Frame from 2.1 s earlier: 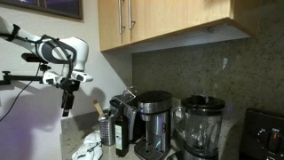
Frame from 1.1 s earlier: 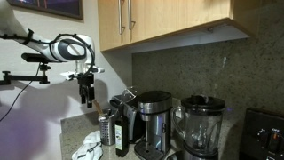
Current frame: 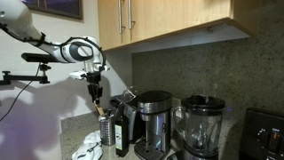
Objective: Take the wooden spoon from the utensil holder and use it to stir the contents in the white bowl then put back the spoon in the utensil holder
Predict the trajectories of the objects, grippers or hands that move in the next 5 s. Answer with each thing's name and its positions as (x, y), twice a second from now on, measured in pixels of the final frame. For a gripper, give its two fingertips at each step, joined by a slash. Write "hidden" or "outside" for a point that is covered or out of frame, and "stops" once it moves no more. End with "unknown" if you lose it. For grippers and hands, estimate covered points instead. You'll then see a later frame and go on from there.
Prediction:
wooden spoon: (104, 121) (105, 121) (106, 117) (108, 105) (107, 92) (106, 80) (118, 97) (131, 131) (138, 146) (141, 157) (147, 158)
gripper: (98, 104)/(95, 102) (98, 103)/(97, 103) (100, 100)/(99, 100) (100, 85)/(99, 85) (95, 67)/(94, 67) (96, 52)/(95, 52) (109, 62)/(108, 63) (119, 89)/(119, 90) (126, 102)/(126, 102) (128, 120)/(128, 119) (133, 128)/(133, 127)

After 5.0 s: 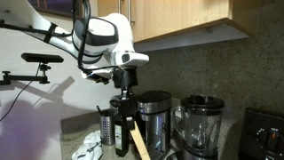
wooden spoon: (147, 158) (155, 156) (149, 157) (136, 157) (138, 155) (140, 157) (148, 157) (145, 157) (136, 157) (140, 157) (145, 157)
gripper: (133, 128)/(133, 127) (141, 127)/(141, 126) (132, 128)/(132, 127) (118, 124)/(119, 123) (120, 117)/(121, 117) (122, 127)/(123, 126) (131, 128)/(131, 127) (126, 128)/(127, 127) (118, 125)/(119, 124) (121, 127)/(122, 126) (130, 128)/(131, 127)

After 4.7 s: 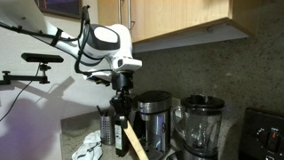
wooden spoon: (142, 157) (147, 156) (145, 154) (142, 146) (142, 120) (127, 105) (111, 90) (99, 77) (98, 76) (101, 84) (103, 93)
gripper: (125, 127)/(126, 127) (129, 128)/(130, 127) (122, 126)/(123, 125) (120, 118)/(121, 117) (119, 93)/(119, 93) (104, 71)/(103, 71) (94, 58)/(93, 58) (89, 50)/(89, 50) (90, 50)/(89, 50) (94, 60)/(93, 60) (95, 72)/(94, 72)

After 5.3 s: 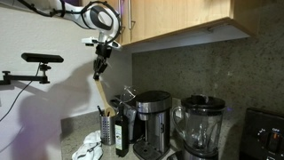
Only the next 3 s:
wooden spoon: (105, 100) (106, 110) (106, 113) (106, 114) (107, 117) (107, 120) (107, 120)
gripper: (96, 79)/(96, 79) (96, 92)/(95, 91) (94, 96)/(94, 95) (98, 97)/(95, 94) (100, 91)/(95, 87) (97, 83)/(91, 80) (89, 92)/(85, 89)

